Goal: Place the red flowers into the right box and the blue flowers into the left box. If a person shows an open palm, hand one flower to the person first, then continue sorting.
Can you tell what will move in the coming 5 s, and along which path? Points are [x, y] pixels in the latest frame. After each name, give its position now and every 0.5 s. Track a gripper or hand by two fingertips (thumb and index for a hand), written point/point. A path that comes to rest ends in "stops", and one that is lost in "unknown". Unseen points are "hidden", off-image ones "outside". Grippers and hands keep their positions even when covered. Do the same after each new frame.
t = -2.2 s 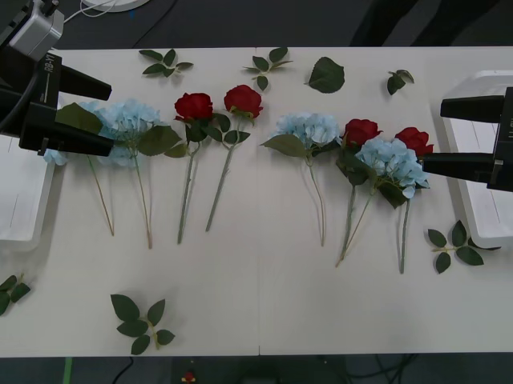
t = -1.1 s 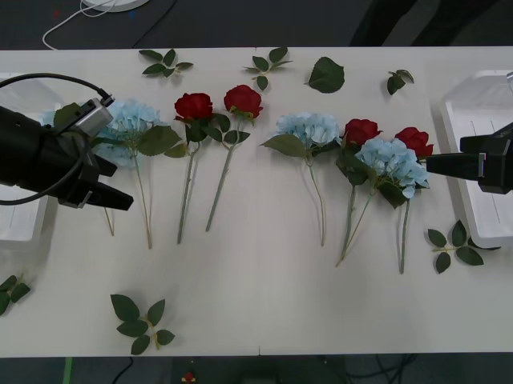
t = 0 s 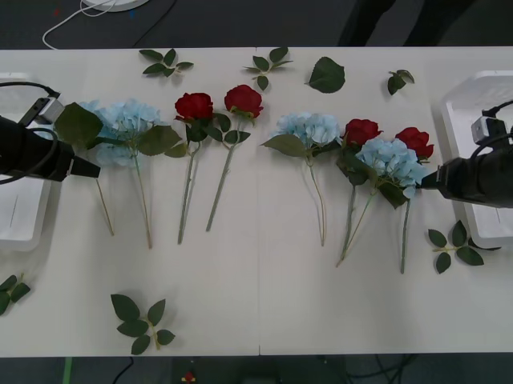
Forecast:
blue hydrangea: [82, 150] [82, 150] [79, 147] [80, 144] [83, 142] [85, 140] [59, 77] [42, 34] hidden hidden [4, 100]
red rose: [357, 171] [357, 171] [351, 169] [344, 168] stops
blue hydrangea: [383, 182] [383, 182] [372, 180] [363, 178] [362, 178] [362, 178] [355, 179] stops
red rose: [411, 181] [411, 181] [399, 180] [392, 180] [395, 181] [400, 182] [399, 182] [399, 181] [401, 178] [402, 176] [472, 128]
left gripper: [99, 172]/[88, 166] [131, 181]/[112, 170] [120, 177]/[105, 164] [121, 172]/[103, 161] [116, 163]/[101, 157] [102, 155]/[97, 152] [70, 95]/[64, 92] [48, 54]/[42, 50] outside outside outside
right gripper: [418, 183]/[438, 178] [423, 166]/[439, 166] [401, 165]/[419, 164] [392, 163]/[412, 163] [399, 163]/[417, 162] [402, 165]/[420, 164] [389, 169]/[409, 168] [386, 169]/[404, 169] [393, 167]/[404, 166] [399, 164]/[405, 164] [457, 130]/[463, 130]

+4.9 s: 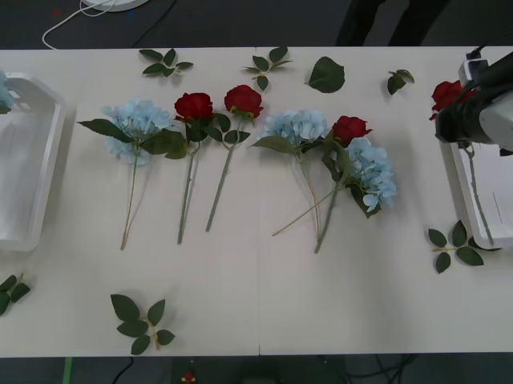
blue hydrangea: [3, 94] [6, 128] [6, 132] hidden hidden hidden [6, 152] stops
red rose: [463, 140] [509, 80] hidden hidden [506, 130] [501, 140] stops
left gripper: outside outside outside outside outside outside [12, 154]/[2, 153] outside [12, 128]/[2, 130] [83, 132]/[71, 130] [111, 144]/[93, 141]
right gripper: [457, 130]/[463, 130] outside outside outside outside outside [406, 137]/[429, 134] [399, 147]/[421, 141] [362, 156]/[386, 148] [336, 176]/[358, 163] [334, 175]/[357, 163]

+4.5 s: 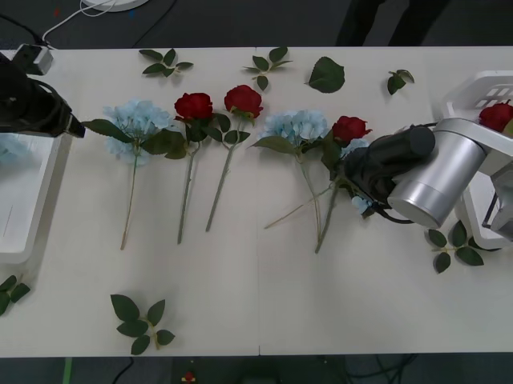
blue hydrangea: [135, 154] [135, 154] [135, 154] [109, 127] [67, 82] [25, 38] [4, 33] [2, 70] [3, 105] [4, 132] [7, 139]
red rose: [341, 166] [343, 168] [344, 169] [345, 170] [346, 170] [347, 171] [349, 171] [350, 172] [354, 172] [364, 172] [403, 166]
blue hydrangea: [348, 180] [345, 181] [342, 182] [342, 184] [344, 187] [346, 189] [347, 190] [348, 188] [354, 182] [370, 178] [418, 162]
left gripper: [83, 132]/[71, 130] [111, 144]/[93, 141] [138, 155]/[116, 151] outside outside outside outside outside outside outside outside
right gripper: [336, 176]/[358, 163] [334, 175]/[357, 163] [333, 174]/[356, 163] [332, 174]/[357, 163] [334, 176]/[358, 164] [335, 177]/[359, 165] [334, 178]/[358, 166] [340, 178]/[357, 170] [351, 175]/[357, 171] [363, 171]/[370, 167] [407, 160]/[413, 156]

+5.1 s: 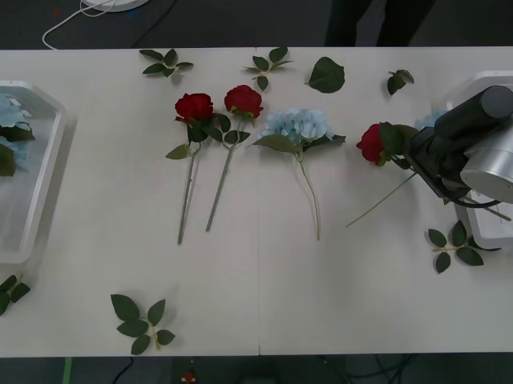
red rose: [413, 164] [407, 172] [401, 180] [394, 188] stops
blue hydrangea: [429, 158] [427, 169] [426, 180] [425, 190] [424, 190] [424, 190] [426, 192] [430, 165] [434, 132] [449, 35] [436, 7]
right gripper: [417, 157]/[423, 153] [419, 157]/[431, 151] [422, 158]/[439, 149] [425, 158]/[446, 146] [411, 181]/[435, 166] [411, 196]/[435, 178] [420, 193]/[429, 186] [426, 164]/[432, 160] [430, 130]/[436, 126] [453, 46]/[459, 42] outside
human hand: outside outside outside [244, 5]/[258, 63] [244, 5]/[259, 63] [246, 4]/[261, 62] [248, 3]/[263, 60] [249, 2]/[265, 60] [250, 2]/[266, 59] [269, 8]/[280, 61] [357, 34]/[346, 65]

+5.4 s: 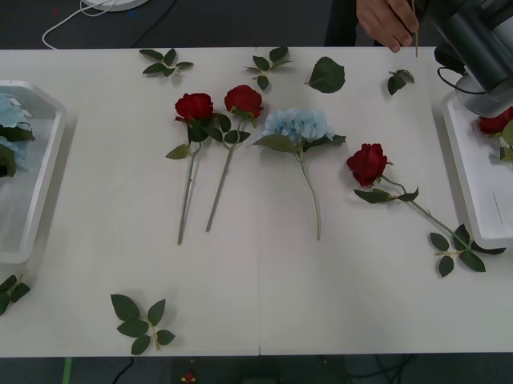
blue hydrangea: [8, 139] [8, 139] [8, 139] [9, 139] [11, 140] [14, 140] [17, 143] [20, 148] stops
blue hydrangea: [414, 4] [408, 4] [386, 4] [362, 3] hidden hidden hidden hidden hidden hidden hidden
left gripper: outside outside outside outside outside [14, 170]/[3, 168] [41, 153]/[27, 150] [75, 132]/[57, 128] [121, 126]/[99, 121] [174, 139]/[147, 134] [200, 146]/[171, 143]
right gripper: outside outside outside outside outside [446, 129]/[465, 130] [425, 158]/[445, 152] [400, 194]/[420, 181] [375, 211]/[397, 192] [367, 200]/[388, 183] [377, 195]/[388, 185]
human hand: [416, 29]/[409, 43] [412, 18]/[407, 32] [389, 12]/[385, 26] [366, 3]/[363, 19] outside outside outside outside outside outside outside

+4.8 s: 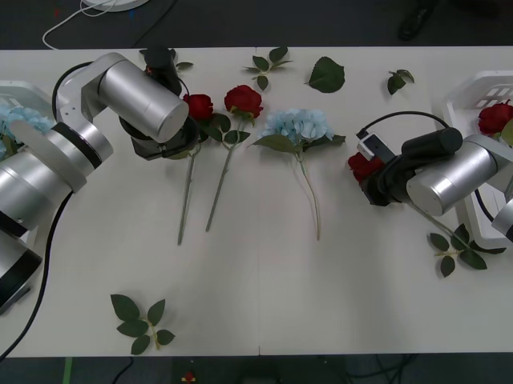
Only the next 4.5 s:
red rose: [192, 149] [192, 149] [192, 149] [187, 149] [181, 149] [161, 134] [136, 78] [164, 41] [224, 34] [274, 32]
red rose: [394, 190] [389, 194] [430, 164] hidden hidden hidden [489, 152] [489, 149] stops
green leaf sprig: [464, 250] [457, 260] [452, 263] stops
left gripper: [195, 142]/[166, 139] [208, 152]/[178, 149] [203, 153]/[181, 151] [196, 154]/[180, 152] [188, 154]/[179, 153] [166, 141]/[161, 140] [140, 79]/[135, 78] [168, 34]/[162, 33] [225, 17]/[219, 18] [271, 6]/[265, 8]
right gripper: [375, 197]/[390, 182] [381, 193]/[386, 188] [421, 157]/[426, 153] outside outside outside outside [450, 95]/[469, 94] [423, 90]/[436, 85] [388, 83]/[391, 74]

